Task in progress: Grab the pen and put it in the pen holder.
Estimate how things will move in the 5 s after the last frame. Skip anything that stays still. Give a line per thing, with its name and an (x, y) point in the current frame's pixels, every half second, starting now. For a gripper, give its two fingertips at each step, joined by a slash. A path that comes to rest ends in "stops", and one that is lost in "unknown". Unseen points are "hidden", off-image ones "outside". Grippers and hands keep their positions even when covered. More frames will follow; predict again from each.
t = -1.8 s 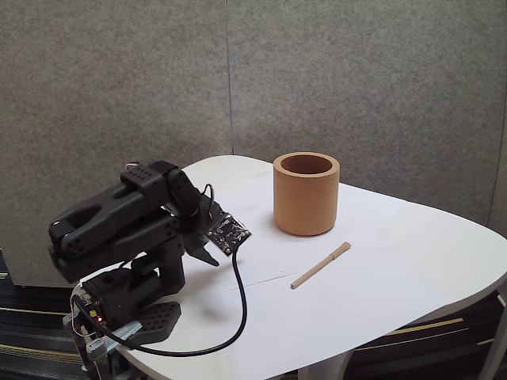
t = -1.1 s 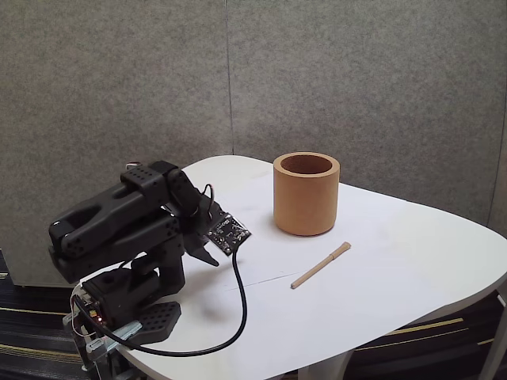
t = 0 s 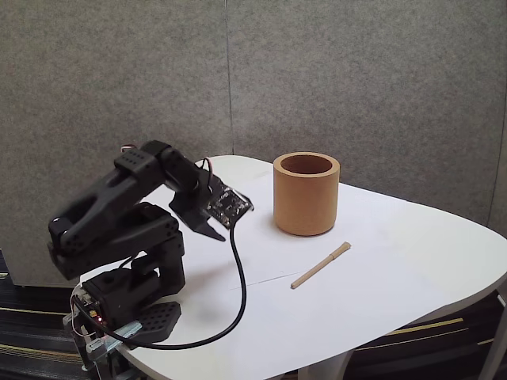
light brown pen: (321, 265) (321, 265) (321, 265) (321, 265) (321, 265) (321, 265) (321, 265) (320, 266) (324, 256) (341, 201) (356, 148)
gripper: (225, 244)/(251, 247) (275, 180)/(300, 181) (313, 214)/(330, 226) (307, 250)/(312, 267) (311, 267)/(317, 283) (301, 274)/(308, 290) (302, 272)/(305, 277) (304, 272)/(304, 272) (314, 274)/(314, 274) (339, 216)/(339, 216) (341, 157)/(341, 157)

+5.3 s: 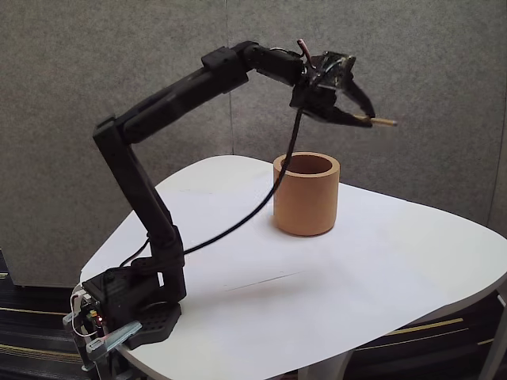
light brown pen: (367, 120) (338, 28) (337, 93) (319, 134) (315, 155) (320, 161) (319, 166) (318, 174) stops
gripper: (368, 122)/(368, 122) (338, 31)/(338, 31) (340, 89)/(340, 89) (314, 118)/(314, 118) (321, 139)/(321, 139) (325, 151)/(325, 151) (327, 151)/(331, 133) (326, 146)/(330, 126) (334, 72)/(336, 51) (299, 79)/(316, 65) (272, 206)/(293, 203)

